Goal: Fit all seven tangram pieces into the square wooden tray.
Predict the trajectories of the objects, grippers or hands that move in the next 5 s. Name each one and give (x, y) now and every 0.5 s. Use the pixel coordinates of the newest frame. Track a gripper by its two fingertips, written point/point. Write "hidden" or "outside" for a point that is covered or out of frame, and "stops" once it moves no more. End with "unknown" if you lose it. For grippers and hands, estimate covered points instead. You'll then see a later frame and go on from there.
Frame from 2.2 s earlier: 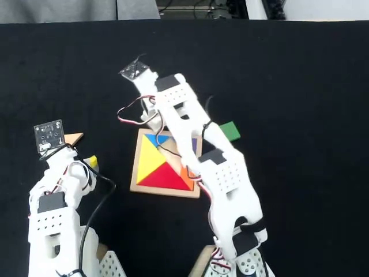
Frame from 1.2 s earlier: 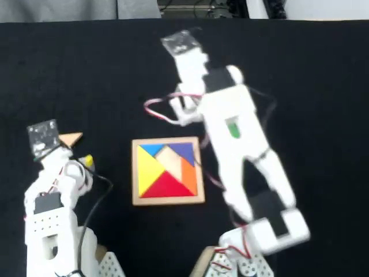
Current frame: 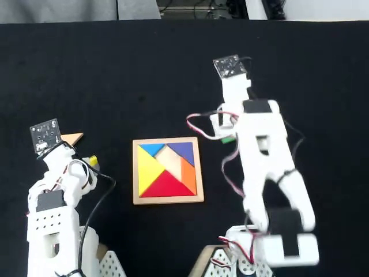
green square piece: (228, 132) (228, 132) (225, 131) (220, 127) hidden (168, 157) (169, 158) (168, 156) stops
right gripper: (224, 129)/(240, 125) (221, 133)/(238, 127) (217, 134)/(235, 128) (195, 135)/(213, 127) (167, 151)/(182, 140) (161, 163)/(176, 151) (161, 163)/(177, 152) (172, 164)/(179, 159) (175, 164)/(181, 160) (174, 165)/(180, 161) (176, 160)/(182, 156)

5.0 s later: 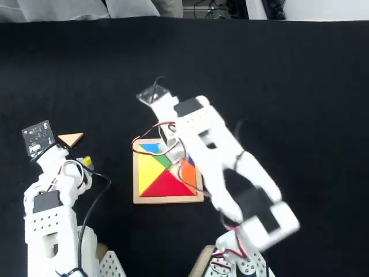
small tan triangle piece: (70, 138) (70, 138) (70, 138) (70, 138) (70, 138) (70, 138) hidden hidden (62, 153) stops
left gripper: (85, 158)/(89, 156) (72, 143)/(77, 140) (59, 127)/(65, 124) (54, 114)/(60, 112) (62, 124)/(68, 122) (64, 138)/(72, 136) (63, 152)/(74, 149) (51, 158)/(64, 154) (47, 150)/(61, 148) (54, 150)/(71, 149) (57, 152)/(75, 152)
right gripper: (176, 160)/(182, 156) (190, 153)/(196, 150) (205, 145)/(211, 143) (206, 146)/(212, 143) (206, 147)/(212, 144) (206, 147)/(212, 145) stops

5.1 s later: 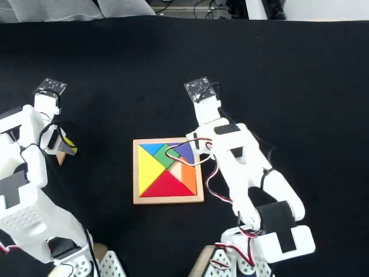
small tan triangle piece: (62, 153) (62, 153) (62, 153) (62, 153) (62, 153) (63, 154) (81, 155) (100, 156) hidden hidden hidden
left gripper: (57, 153)/(76, 152) (56, 153)/(75, 152) (56, 153)/(74, 153) (56, 154)/(74, 153) (57, 154)/(74, 154) (58, 155)/(72, 154) (78, 154)/(91, 152) (98, 154)/(111, 150) (135, 159)/(147, 155) (169, 166)/(180, 162) (167, 164)/(179, 160)
right gripper: (206, 150)/(212, 148) (206, 150)/(212, 148) (206, 150)/(212, 148) (206, 150)/(212, 148) (206, 150)/(212, 148) (206, 150)/(212, 148) (213, 148)/(219, 146) (221, 145)/(227, 144) (227, 143)/(232, 143) (231, 142)/(236, 141) (231, 142)/(236, 141)

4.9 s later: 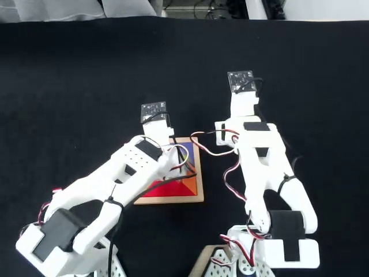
left gripper: (172, 170)/(183, 167) (146, 143)/(163, 135) (131, 126)/(152, 115) outside outside (40, 44)/(46, 44) (50, 118)/(55, 118) (67, 141)/(72, 140) (78, 169)/(82, 168) (84, 188)/(88, 187) (86, 192)/(91, 190)
right gripper: (231, 142)/(236, 141) (231, 142)/(236, 141) (236, 116)/(242, 116) (250, 52)/(256, 51) (265, 0)/(273, 0) (263, 36)/(270, 36) (243, 96)/(248, 96) (237, 125)/(242, 125) (237, 164)/(243, 163) (237, 188)/(242, 188) (233, 192)/(238, 191)

